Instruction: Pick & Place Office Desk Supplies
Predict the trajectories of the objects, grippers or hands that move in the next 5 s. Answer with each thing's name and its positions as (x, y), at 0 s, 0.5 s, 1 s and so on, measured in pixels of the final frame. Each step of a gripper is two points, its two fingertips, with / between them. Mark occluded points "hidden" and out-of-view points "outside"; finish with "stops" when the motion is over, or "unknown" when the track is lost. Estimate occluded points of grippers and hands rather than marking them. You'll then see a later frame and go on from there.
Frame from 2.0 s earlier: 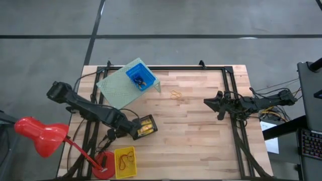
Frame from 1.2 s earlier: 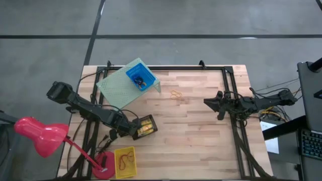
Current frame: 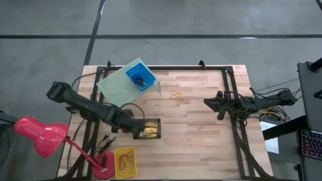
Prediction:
black basket with yellow batteries: (147, 129) (139, 118) (130, 108) (122, 97) (122, 94) (121, 91) (121, 88) stops
robot's left gripper: (135, 130)/(135, 130) (134, 119)/(134, 119) (123, 106)/(123, 106) (113, 91)/(113, 91) (112, 87)/(112, 87) (112, 84)/(112, 85) (112, 80)/(112, 80) (114, 81)/(114, 81) (114, 81)/(115, 82) (113, 80)/(116, 83) (114, 74)/(117, 77)

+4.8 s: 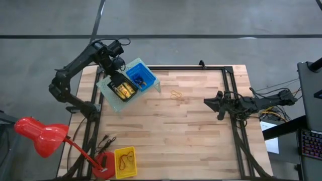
robot's left gripper: (114, 78)/(116, 81) (113, 71)/(116, 74) (111, 77)/(115, 79) (114, 99)/(118, 101) (115, 122)/(120, 122) (110, 145)/(116, 144) (111, 153)/(117, 152) (109, 158)/(115, 156) (112, 161)/(117, 160) (113, 161)/(117, 160) (115, 160)/(117, 160)

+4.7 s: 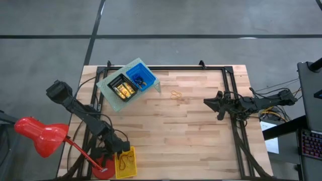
yellow basket with rubber bands: (125, 162) (126, 162) (128, 163) (124, 157) (123, 148) (125, 140) (126, 135) (131, 136) (138, 137) (144, 139) (146, 135)
robot's left gripper: (113, 161)/(118, 160) (115, 160)/(116, 160) (117, 161)/(117, 161) (113, 155)/(114, 155) (111, 149)/(112, 149) (114, 142)/(114, 141) (117, 135)/(117, 135) (119, 127)/(120, 126) (123, 129)/(123, 129) (134, 141)/(134, 141) (139, 138)/(139, 137)

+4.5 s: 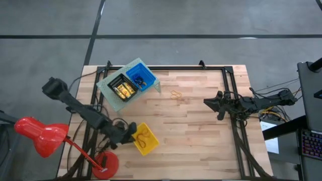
yellow basket with rubber bands: (144, 139) (146, 135) (147, 132) (147, 132) (147, 132) (147, 132) (147, 132) (147, 132) (149, 130) (149, 131) (144, 130)
robot's left gripper: (134, 141)/(134, 141) (139, 138)/(139, 137) (136, 137)/(138, 135) (133, 131)/(137, 129) (145, 130)/(149, 134) (153, 142)/(157, 147) (155, 138)/(159, 143) (154, 139)/(157, 143) (155, 141)/(155, 141) (155, 142)/(155, 143) (151, 140)/(151, 140)

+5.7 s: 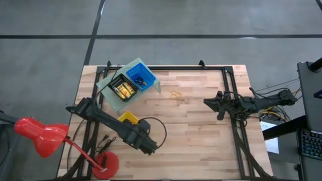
yellow basket with rubber bands: (131, 126) (124, 129) (126, 122) (120, 115) (119, 111) (119, 109) (117, 107) (114, 107) (112, 109) (111, 111) (112, 106)
robot's left gripper: (138, 135)/(138, 135) (135, 137)/(136, 137) (133, 131)/(133, 131) (126, 124)/(126, 124) (126, 118)/(126, 118) (126, 120)/(126, 120) (124, 116)/(124, 116) (120, 113)/(121, 113) (118, 115)/(119, 116) (118, 115)/(119, 115) (119, 112)/(119, 112)

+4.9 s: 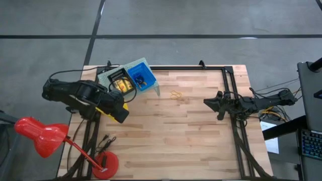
black basket with yellow batteries: (122, 82) (122, 82) (122, 81) (124, 80) (126, 79) stops
yellow basket with rubber bands: (112, 107) (112, 101) (112, 98) (113, 97) (114, 97) (113, 95) (112, 93) (111, 92) (110, 87) (109, 83) (109, 83)
robot's left gripper: (119, 112)/(119, 112) (119, 108)/(119, 108) (118, 104)/(119, 104) (121, 102)/(121, 103) (120, 102)/(121, 103) (119, 103)/(120, 103) (119, 106)/(119, 106) (114, 105)/(114, 105) (113, 98)/(113, 98) (113, 94)/(113, 95) (113, 94)/(115, 97)

